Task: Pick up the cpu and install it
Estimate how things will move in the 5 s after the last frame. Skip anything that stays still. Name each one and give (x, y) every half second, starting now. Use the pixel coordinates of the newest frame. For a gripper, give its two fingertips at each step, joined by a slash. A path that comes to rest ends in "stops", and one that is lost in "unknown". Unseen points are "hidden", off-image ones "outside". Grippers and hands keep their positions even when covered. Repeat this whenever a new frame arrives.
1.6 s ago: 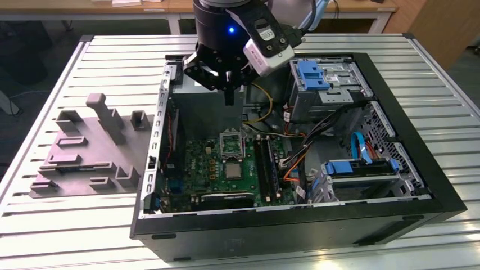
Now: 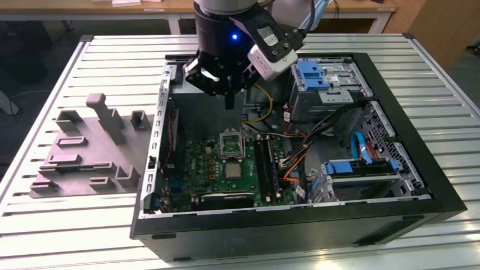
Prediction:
gripper: (231, 108)/(231, 108) (233, 110)/(233, 110) (234, 113)/(234, 113) (235, 115)/(235, 116) (238, 118)/(238, 118) (239, 121)/(239, 121) (240, 123)/(239, 123) (240, 123)/(239, 123) (239, 121)/(239, 121) (241, 125)/(240, 125) (244, 128)/(243, 128)

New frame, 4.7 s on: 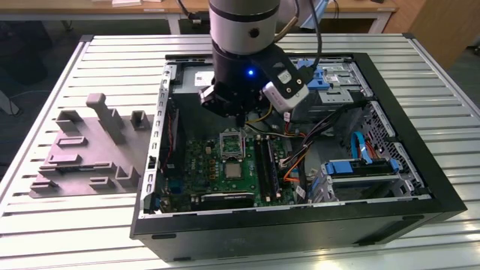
gripper: (242, 126)/(242, 126) (244, 129)/(244, 129) (245, 131)/(244, 131) (246, 132)/(246, 132) (246, 132)/(246, 132) (247, 133)/(246, 133) (250, 135)/(250, 135) (251, 136)/(251, 136) (251, 137)/(251, 137) (256, 138)/(256, 138) (257, 138)/(256, 139)

